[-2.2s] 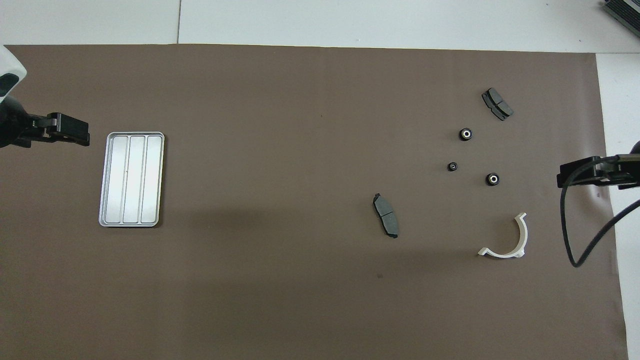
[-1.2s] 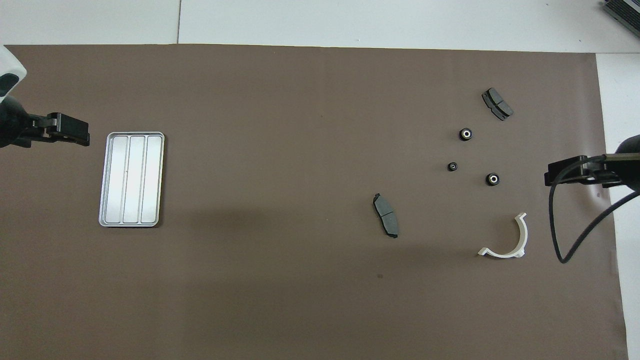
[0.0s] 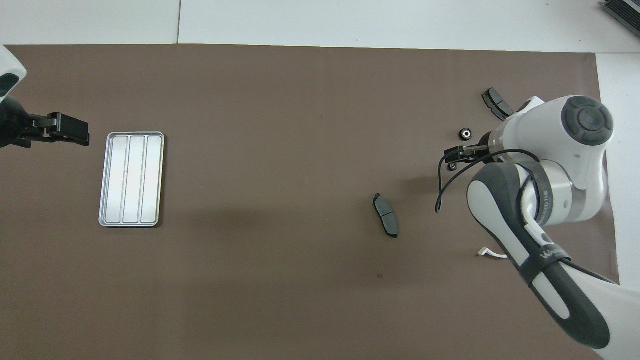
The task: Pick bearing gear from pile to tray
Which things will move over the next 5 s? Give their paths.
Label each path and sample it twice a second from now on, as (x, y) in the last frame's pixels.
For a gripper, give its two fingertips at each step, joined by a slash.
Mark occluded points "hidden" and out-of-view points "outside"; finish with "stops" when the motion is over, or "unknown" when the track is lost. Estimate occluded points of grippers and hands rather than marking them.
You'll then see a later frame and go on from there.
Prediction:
robot's right gripper: (473, 163)/(439, 165) (469, 170)/(439, 172) (466, 168)/(442, 170) (463, 169)/(444, 170) (460, 168)/(450, 169) (460, 167)/(451, 167) (438, 152)/(428, 151) (349, 165)/(340, 162) (288, 195)/(280, 192) (294, 188)/(285, 185) (323, 179)/(294, 169)

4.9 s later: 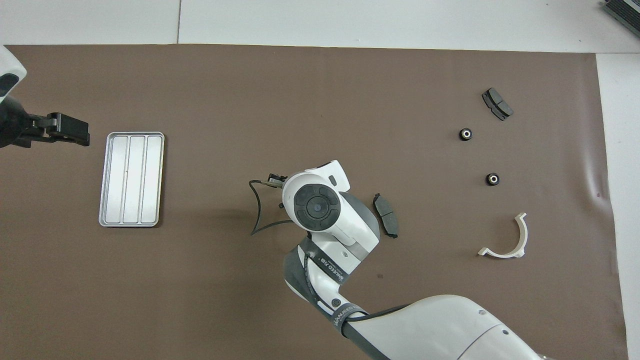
black bearing gear with silver hub: (492, 179) (492, 179) hidden hidden (492, 179) (492, 179) (492, 179) (492, 172) (491, 159) hidden hidden
robot's left gripper: (82, 138)/(26, 140) (82, 138)/(26, 140) (82, 138)/(26, 140) (82, 138)/(26, 140) (82, 140)/(24, 141) (90, 141)/(33, 135) (119, 152)/(68, 143) (222, 153)/(175, 152) (289, 138)/(245, 140) (316, 144)/(277, 147) (310, 170)/(275, 173)
robot's right gripper: (308, 186)/(285, 179) (397, 148)/(360, 138) (476, 144)/(439, 151) (507, 160)/(476, 174) (509, 173)/(480, 186) (506, 179)/(483, 189) (500, 179)/(489, 184) (500, 174)/(489, 179) (493, 162)/(480, 165) (479, 160)/(465, 162) (476, 161)/(462, 162)

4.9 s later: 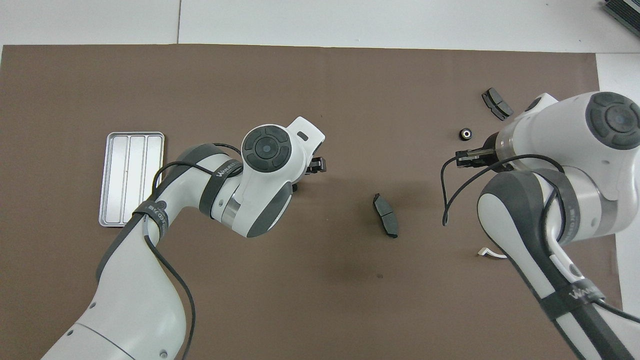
robot's left gripper: (312, 167)/(276, 171) (312, 180)/(276, 183) (311, 179)/(277, 182) (310, 179)/(281, 182) (308, 183)/(282, 186) (304, 183)/(285, 185) (301, 183)/(287, 184) (298, 183)/(290, 184) (285, 172)/(276, 172) (209, 149)/(199, 148) (134, 153)/(125, 151)
robot's right gripper: (476, 161)/(462, 162) (476, 162)/(462, 163) (476, 162)/(462, 163) (474, 163)/(460, 164) (474, 163)/(460, 164) (474, 163)/(460, 164) (474, 163)/(460, 164) (474, 163)/(460, 164) (458, 167)/(443, 167) (375, 179)/(362, 177) (315, 200)/(302, 197)

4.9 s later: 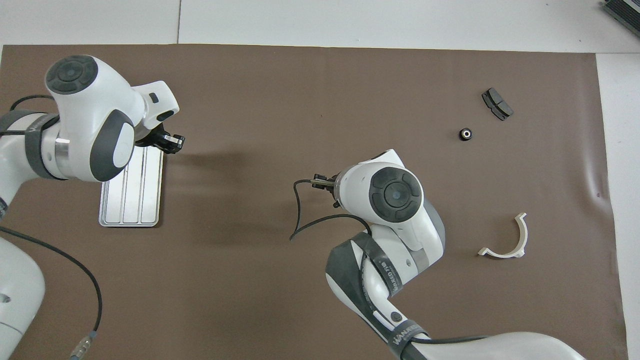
robot's left gripper: (147, 149)/(138, 147) (131, 167)/(123, 164) (132, 169)/(124, 166) (139, 171)/(118, 163) (180, 160)/(157, 156) (243, 168)/(220, 171) (292, 182)/(270, 187) (305, 190)/(285, 194) stops
robot's right gripper: (326, 194)/(314, 190) (306, 207)/(288, 202) (352, 181)/(317, 170) (436, 143)/(398, 140) (483, 137)/(448, 147) (484, 131)/(453, 143) (480, 127)/(453, 138) (476, 131)/(453, 140) (470, 132)/(458, 137) stops

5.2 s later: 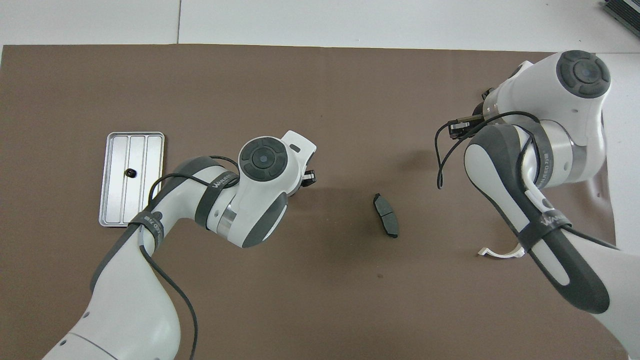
black bearing gear with silver hub: hidden (210, 158) (143, 157) (134, 158) (135, 159) hidden hidden hidden (136, 160) stops
robot's left gripper: (295, 183)/(282, 186) (215, 152)/(201, 152) (147, 153)/(134, 151) (141, 155)/(129, 151) (144, 154)/(125, 150) (166, 151)/(148, 148) (242, 160)/(223, 162) (287, 169)/(271, 173) (307, 163)/(292, 168) (307, 162)/(293, 167) (310, 169)/(293, 175)
robot's right gripper: (468, 133)/(455, 134) (418, 138)/(404, 138) (344, 156)/(330, 153) (305, 177)/(292, 174) (309, 178)/(287, 172) (355, 155)/(319, 145) (456, 124)/(414, 116) (515, 130)/(469, 123) (585, 146)/(534, 141) outside/(595, 170) outside/(591, 176)

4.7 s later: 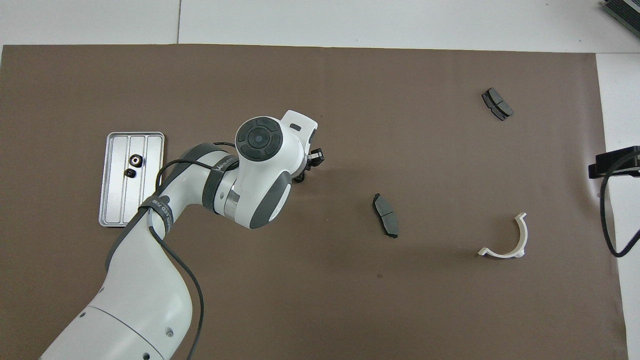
black bearing gear with silver hub: (298, 176) hidden hidden hidden hidden hidden hidden hidden hidden (116, 190) (118, 190)
robot's left gripper: (308, 168)/(294, 173) (312, 169)/(290, 176) (311, 173)/(291, 179) (310, 174)/(292, 179) (307, 174)/(295, 178) (306, 172)/(294, 176) (269, 150)/(256, 153) (179, 143)/(165, 142) (127, 168)/(115, 165) (116, 191)/(105, 186) (120, 195)/(109, 190)
robot's right gripper: outside/(592, 174) outside/(589, 177) outside/(587, 177) (639, 180)/(584, 177) (632, 179)/(576, 178) stops

